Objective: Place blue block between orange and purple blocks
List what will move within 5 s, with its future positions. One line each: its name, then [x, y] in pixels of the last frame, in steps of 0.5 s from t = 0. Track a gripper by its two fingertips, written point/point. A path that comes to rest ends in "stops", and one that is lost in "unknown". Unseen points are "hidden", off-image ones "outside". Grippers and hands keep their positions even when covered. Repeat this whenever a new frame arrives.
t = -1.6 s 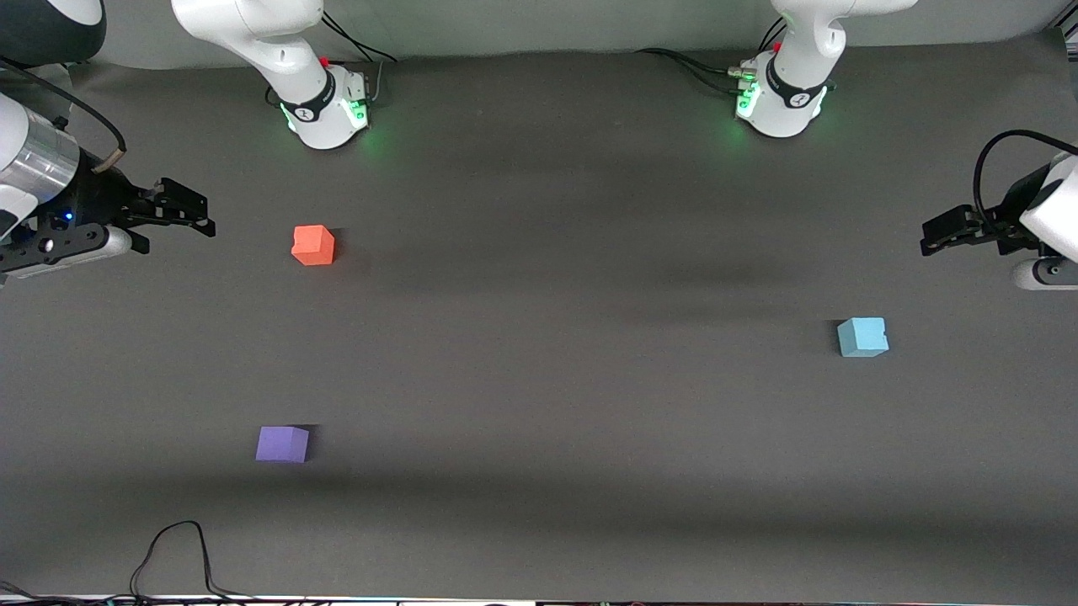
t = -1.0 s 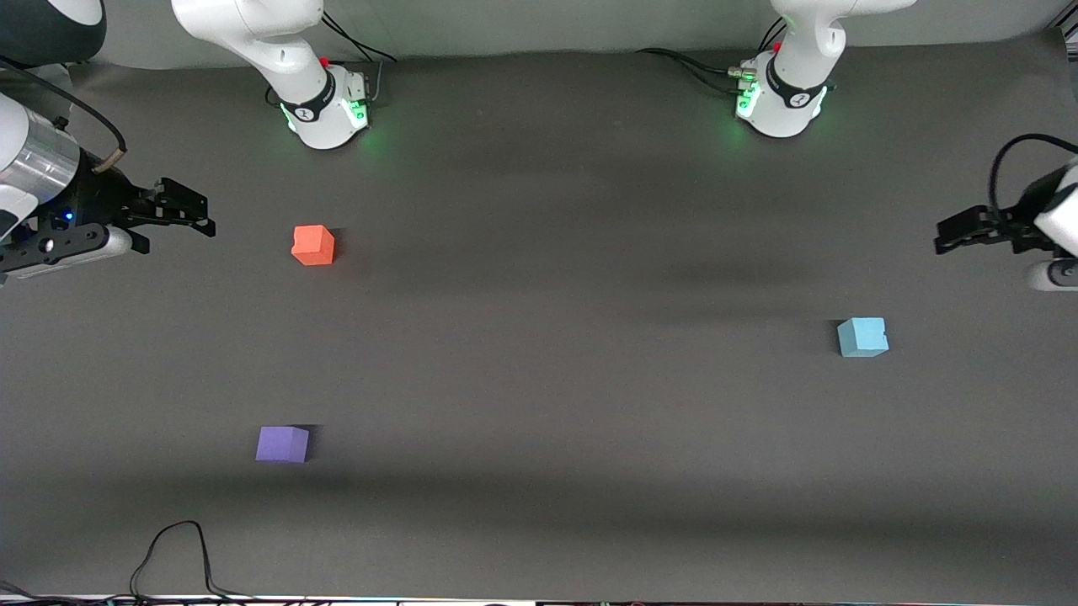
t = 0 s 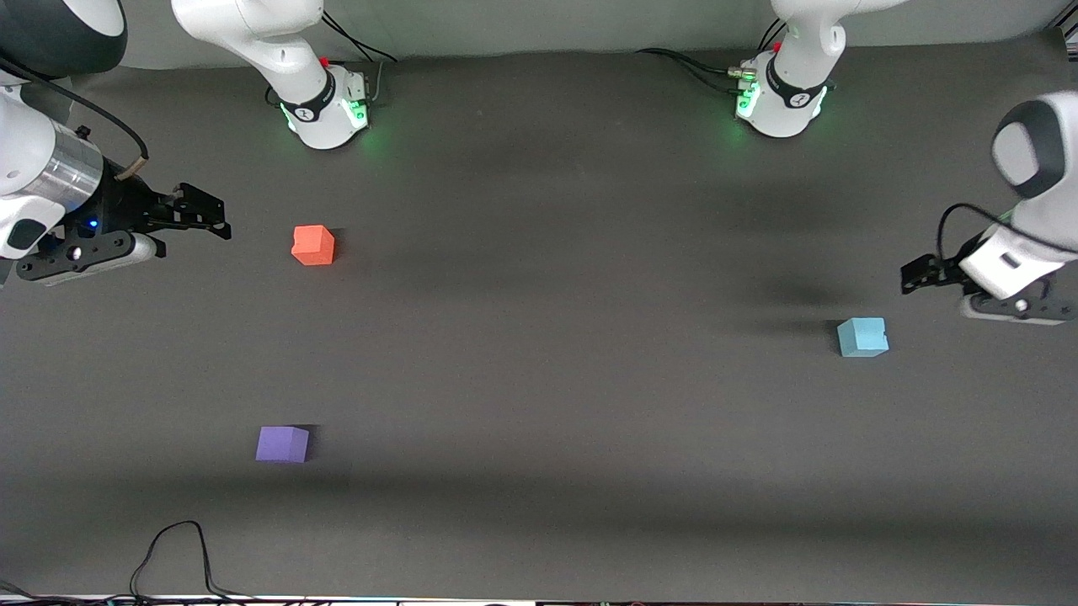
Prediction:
light blue block: [862, 337] [862, 337] [862, 337] [857, 336] [768, 328] [679, 319] hidden [505, 295] [500, 296] hidden [500, 296]
robot's left gripper: [907, 289]/[964, 294] [860, 321]/[908, 326] [842, 332]/[888, 338] [852, 339]/[879, 343] [884, 325]/[917, 327] [697, 316]/[729, 310] [525, 297]/[552, 291] [490, 296]/[514, 293] [479, 299]/[520, 294] [498, 299]/[550, 289] [698, 270]/[757, 262]
robot's right gripper: [168, 251]/[227, 234] [168, 251]/[227, 234] [168, 251]/[227, 234] [168, 251]/[228, 235] [176, 250]/[235, 233] [174, 246]/[234, 229] [174, 246]/[233, 228] [174, 246]/[234, 229] [175, 247]/[234, 229] [179, 248]/[238, 230] [229, 243]/[289, 226]

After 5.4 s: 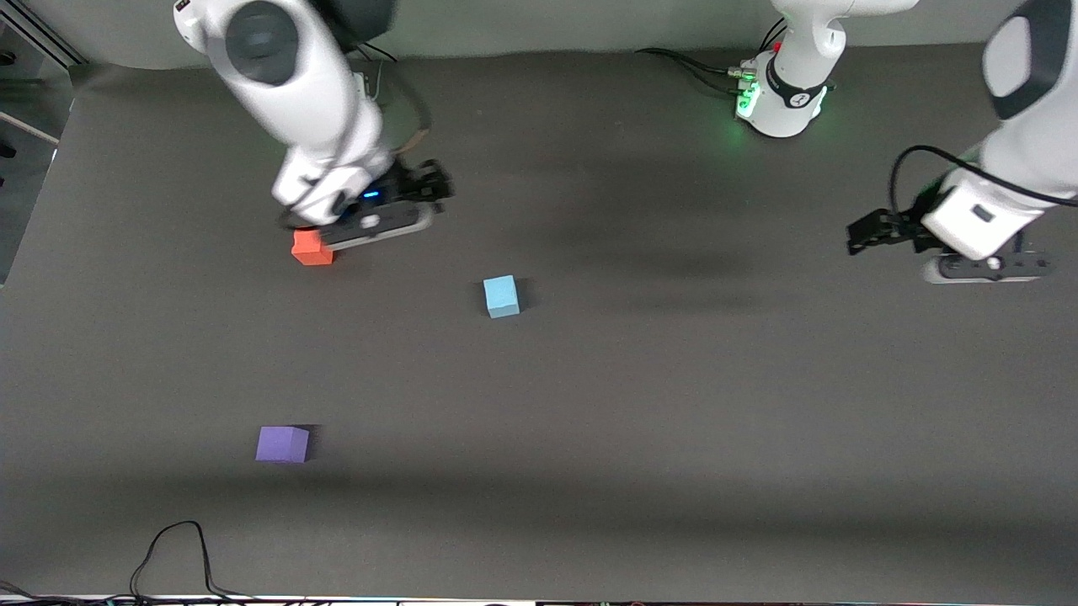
light blue block: [500, 296] [500, 296] [500, 296] [500, 296] hidden hidden hidden hidden hidden hidden [184, 266]
robot's left gripper: [854, 249]/[915, 247] [884, 251]/[947, 249] [911, 252]/[978, 249] [912, 255]/[979, 252] [910, 254]/[977, 253] [921, 254]/[992, 252] stops
robot's right gripper: [380, 221]/[439, 207] [438, 224]/[493, 210] [459, 255]/[507, 242] [466, 280]/[511, 268] [472, 300]/[515, 289] [475, 309]/[517, 299] [486, 307]/[511, 303] [464, 306]/[490, 302] [388, 253]/[421, 249] [291, 258]/[326, 250] [151, 274]/[185, 262]

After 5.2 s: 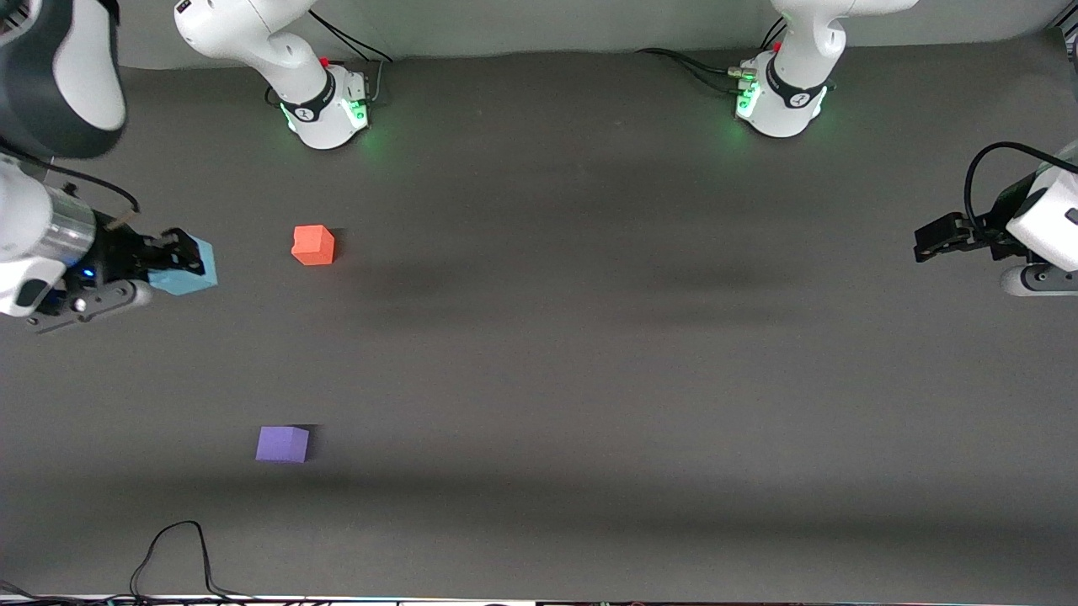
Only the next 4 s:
light blue block: [184, 266] [243, 294] [281, 316] [295, 327] stops
robot's right gripper: [170, 282]/[202, 271] [233, 316]/[260, 308] [267, 327]/[292, 322] [286, 338]/[308, 333] [275, 347]/[314, 337] [211, 335]/[255, 318] [168, 281]/[223, 259] [147, 253]/[209, 231] [127, 233]/[187, 213]

